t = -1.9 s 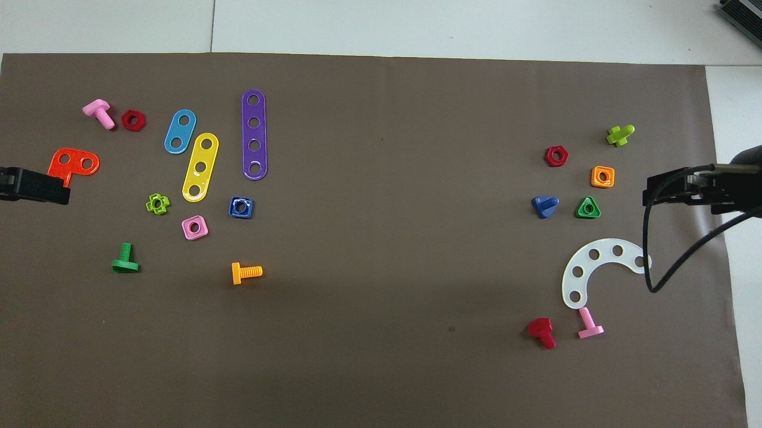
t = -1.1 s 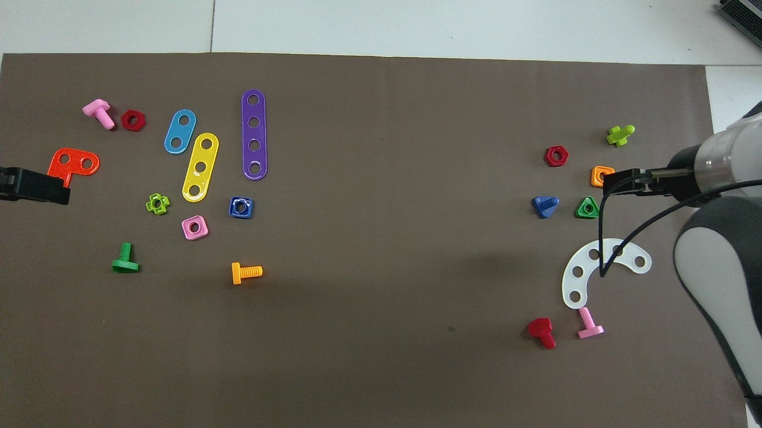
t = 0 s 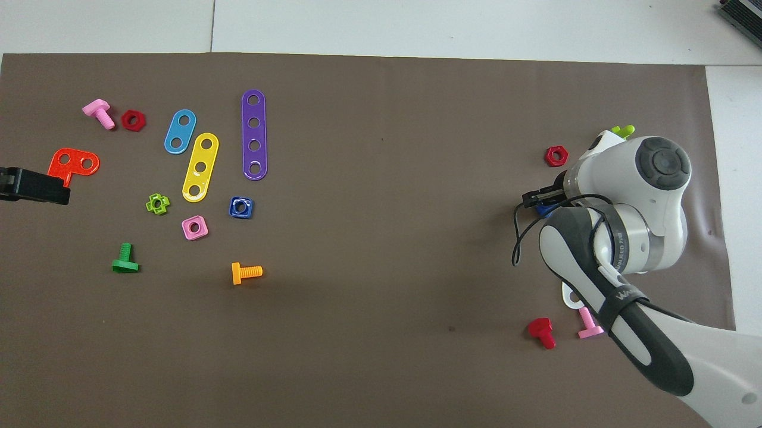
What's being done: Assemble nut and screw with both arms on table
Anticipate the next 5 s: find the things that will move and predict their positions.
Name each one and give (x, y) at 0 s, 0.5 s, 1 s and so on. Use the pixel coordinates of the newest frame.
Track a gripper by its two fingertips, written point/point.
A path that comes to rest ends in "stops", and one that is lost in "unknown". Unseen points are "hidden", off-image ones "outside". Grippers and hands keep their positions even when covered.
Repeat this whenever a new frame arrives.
blue triangular-head screw: (544, 207) (544, 207) (544, 207) (545, 194) (502, 181) hidden hidden hidden (377, 218) stops
robot's right gripper: (559, 194)/(531, 200) (557, 199)/(537, 203) (552, 201)/(542, 203) (555, 190)/(546, 191) (502, 175)/(492, 176) (413, 202)/(403, 201) (385, 215)/(377, 214) (389, 214)/(363, 210) (474, 168)/(428, 155) (615, 160)/(559, 149) (718, 203)/(653, 194)

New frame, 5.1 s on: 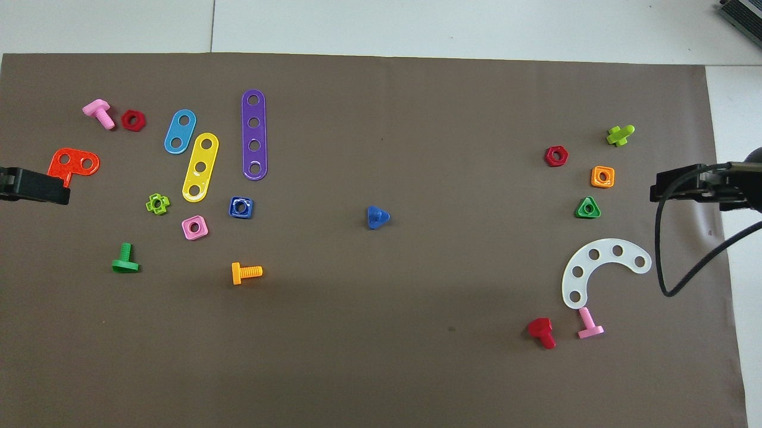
robot's left gripper: (58, 193)/outside (58, 193)/outside (58, 193)/outside (61, 194)/outside (116, 196)/(50, 188) (206, 196)/(154, 189) (243, 192)/(199, 186) (255, 200)/(216, 195) (256, 205)/(220, 201) (253, 208)/(224, 204) (247, 204)/(228, 202)

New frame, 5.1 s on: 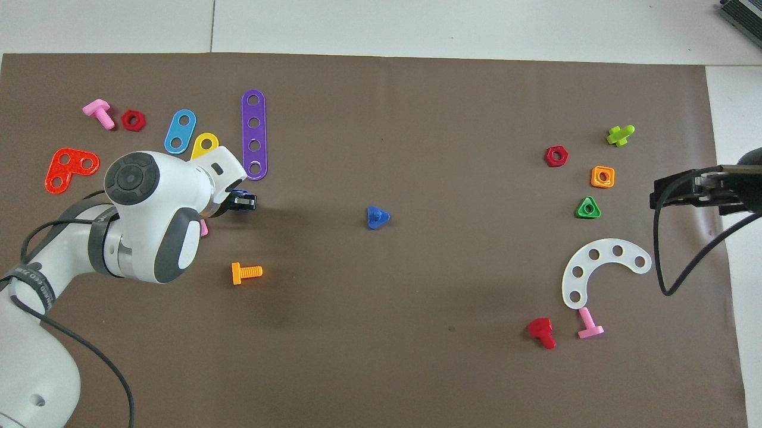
blue square nut: (238, 200) (251, 174) hidden hidden hidden hidden hidden hidden hidden (377, 216) (377, 216)
robot's left gripper: (246, 200)/(226, 198) (254, 173)/(232, 173) (339, 187)/(317, 188) (373, 194)/(351, 195) (382, 203)/(361, 203) (386, 211)/(365, 211) (387, 209)/(366, 209) (385, 212)/(365, 212) (396, 209)/(354, 209) (367, 202)/(321, 202) (292, 194)/(239, 191)

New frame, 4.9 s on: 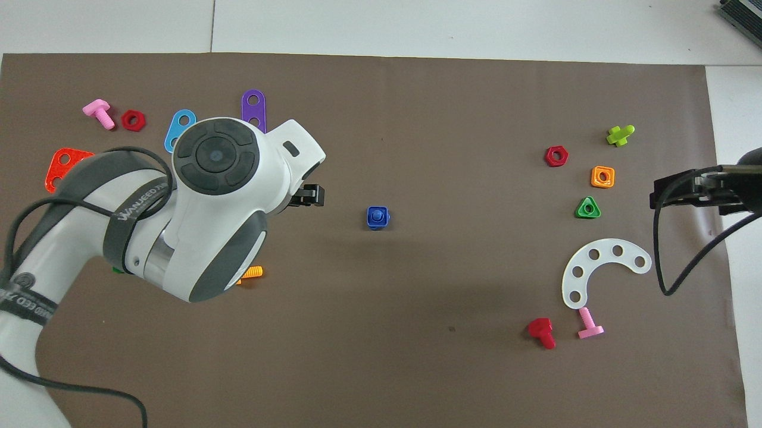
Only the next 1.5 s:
robot's left gripper: (304, 196)/(252, 193) (207, 191)/(149, 184) (123, 189)/(58, 185) (66, 185)/outside

